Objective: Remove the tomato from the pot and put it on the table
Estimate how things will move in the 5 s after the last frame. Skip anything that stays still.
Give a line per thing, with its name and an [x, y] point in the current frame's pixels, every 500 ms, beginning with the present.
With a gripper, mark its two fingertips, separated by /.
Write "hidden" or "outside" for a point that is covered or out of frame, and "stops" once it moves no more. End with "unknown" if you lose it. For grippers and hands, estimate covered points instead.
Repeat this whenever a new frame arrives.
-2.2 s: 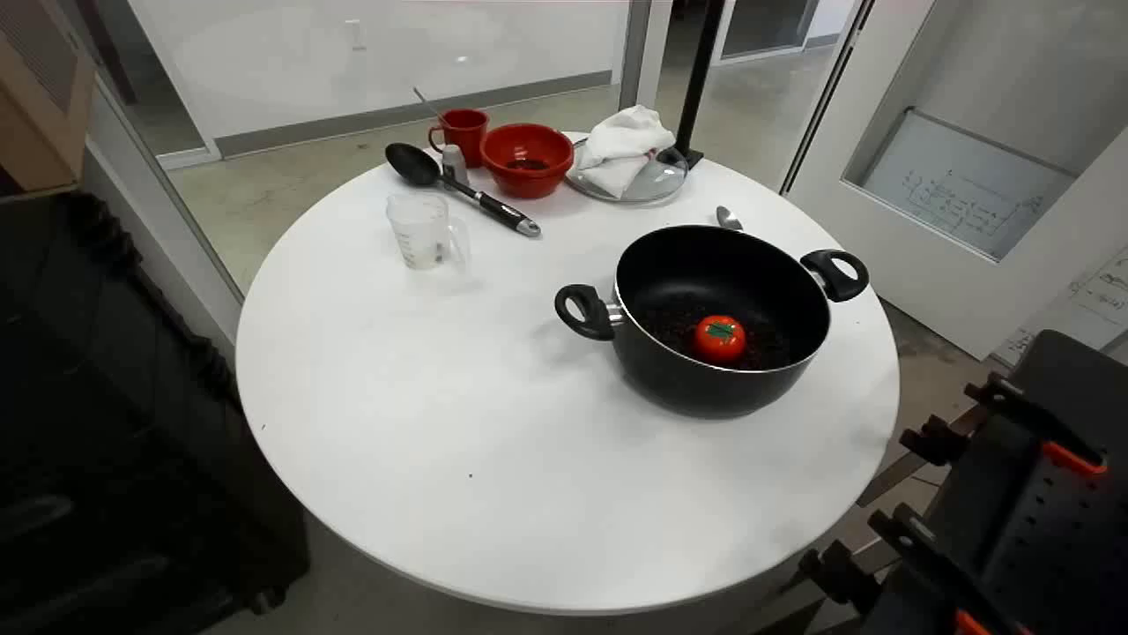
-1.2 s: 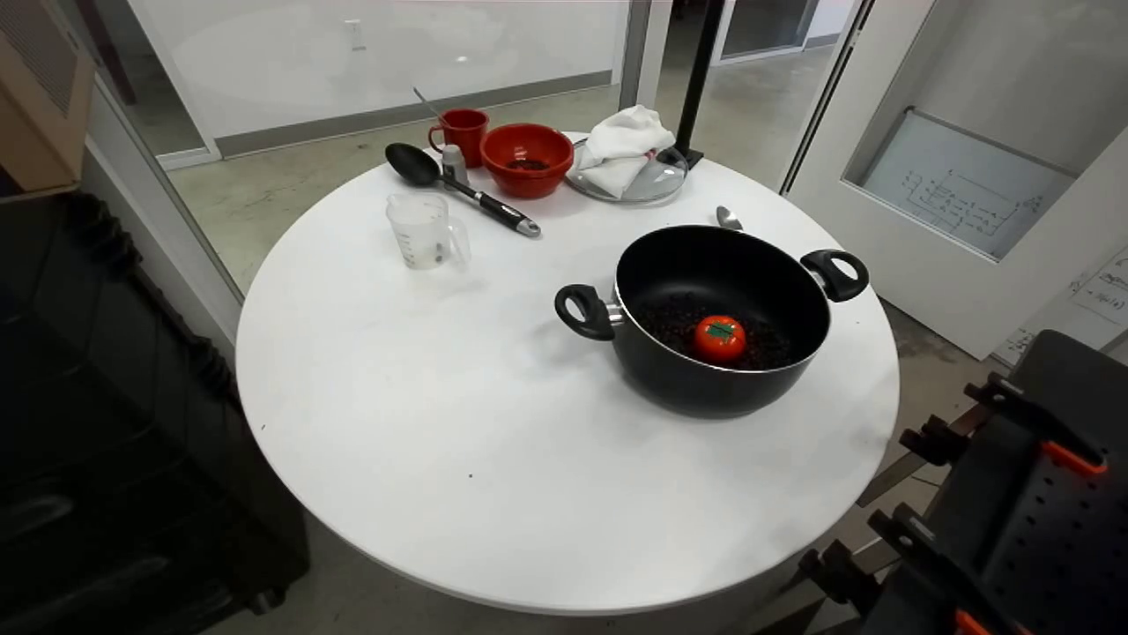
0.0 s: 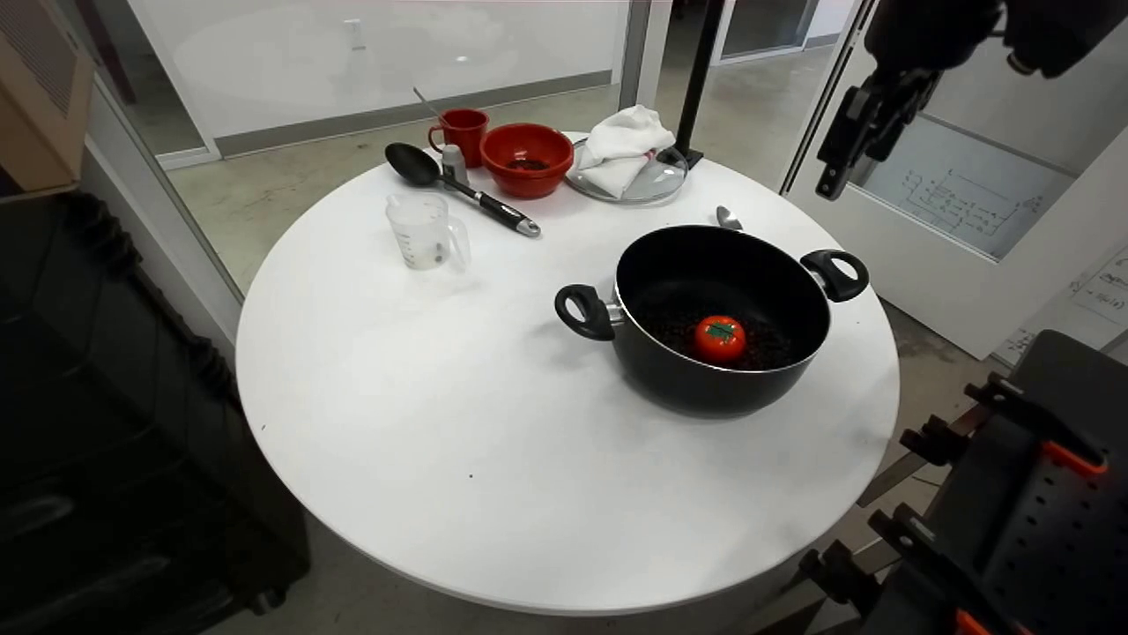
gripper: [871, 157]/[825, 194] [865, 230]/[824, 267] [838, 257]/[798, 300] [813, 260]/[768, 303] [795, 291]/[744, 323] [767, 300]/[712, 327] [765, 309]/[712, 335] [752, 341]/[710, 367] [737, 336]/[697, 359] [722, 316]/[676, 340] [710, 319]/[682, 333]

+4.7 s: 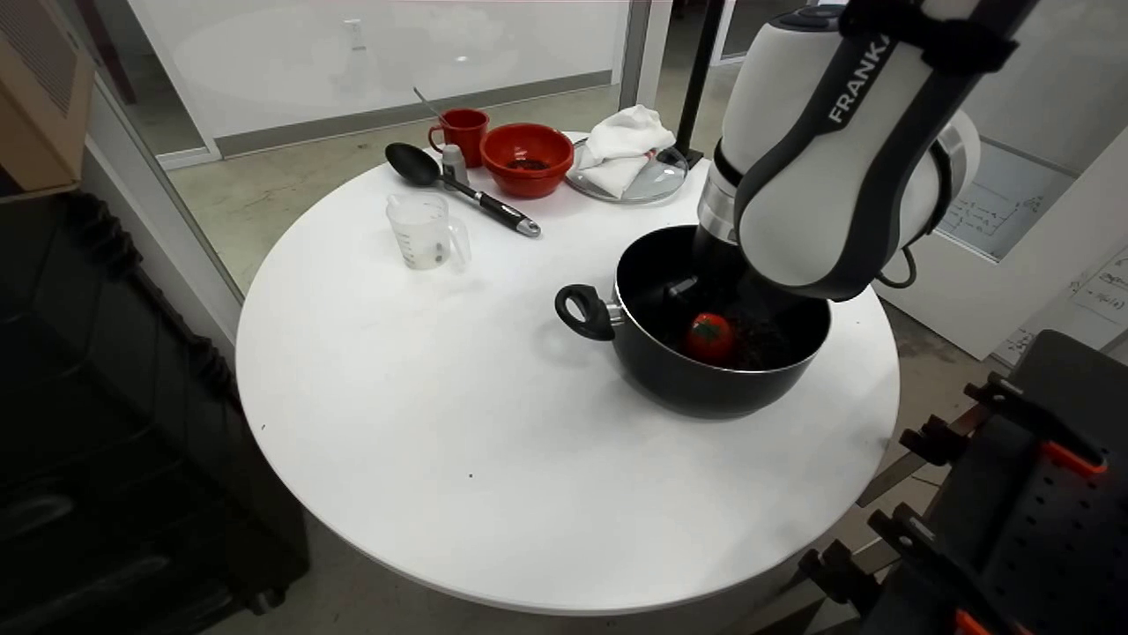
gripper: [712, 319]/[679, 336] [706, 322]/[696, 327] [734, 265]/[709, 279] [821, 271]/[774, 313] [849, 303]/[807, 353] [826, 294]/[785, 346] [814, 294]/[770, 343] [782, 316]/[739, 358] [759, 315]/[716, 353] [752, 326]/[711, 362] [738, 334]/[712, 356]

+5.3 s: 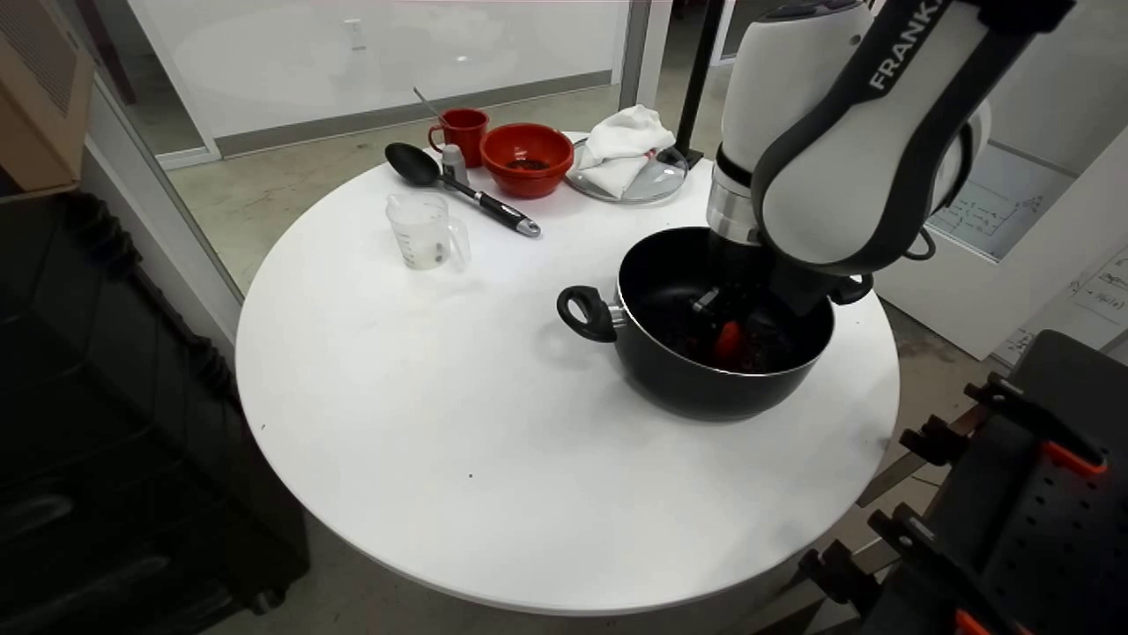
red tomato: [716, 342] [701, 248] [712, 83] [754, 66] [781, 138] [798, 206] [807, 235] [808, 242] [805, 243] stops
gripper: [733, 330]/[706, 353] [724, 250]/[690, 271] [736, 83]/[691, 94] [780, 61]/[737, 68] [806, 147]/[768, 155] [822, 213]/[787, 223] [831, 237]/[797, 248] [831, 241]/[800, 253] [828, 239]/[787, 255] [826, 237]/[777, 256] [822, 231]/[773, 249]

